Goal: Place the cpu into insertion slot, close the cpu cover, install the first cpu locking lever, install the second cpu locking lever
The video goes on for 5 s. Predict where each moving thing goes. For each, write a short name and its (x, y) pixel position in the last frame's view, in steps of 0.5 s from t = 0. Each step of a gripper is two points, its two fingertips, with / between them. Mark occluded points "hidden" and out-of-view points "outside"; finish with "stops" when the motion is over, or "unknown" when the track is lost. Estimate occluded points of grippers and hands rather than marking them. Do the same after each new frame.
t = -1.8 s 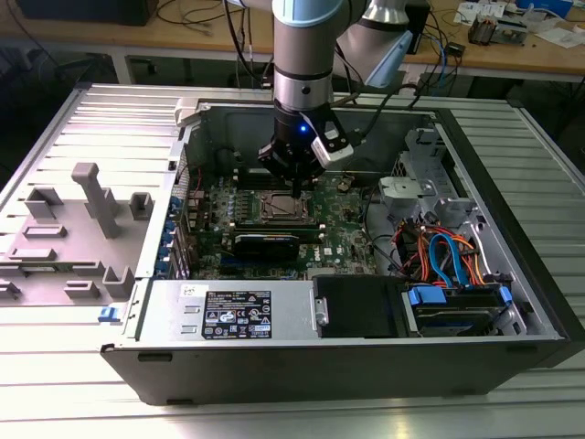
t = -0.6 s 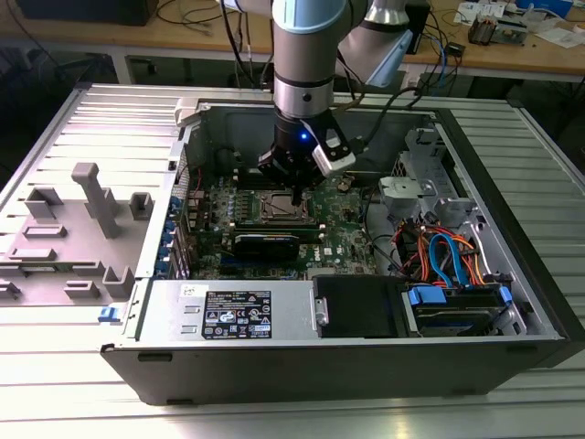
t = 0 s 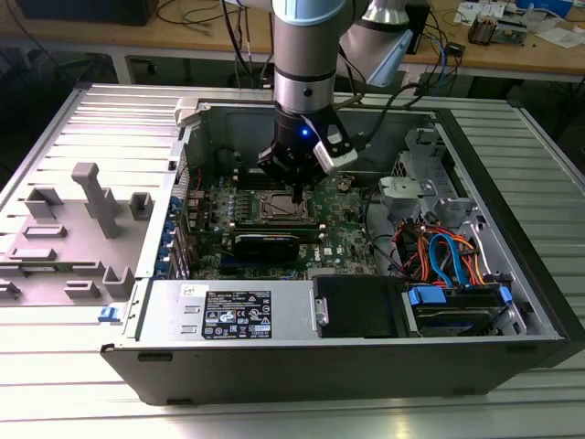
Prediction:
gripper: (297, 200)/(297, 200) (298, 204)/(297, 204) (298, 212)/(298, 212) (295, 212)/(294, 212) (289, 213)/(288, 213) (279, 214)/(279, 214) (276, 215)/(276, 215) (276, 214)/(276, 214) (273, 215)/(272, 215) stops

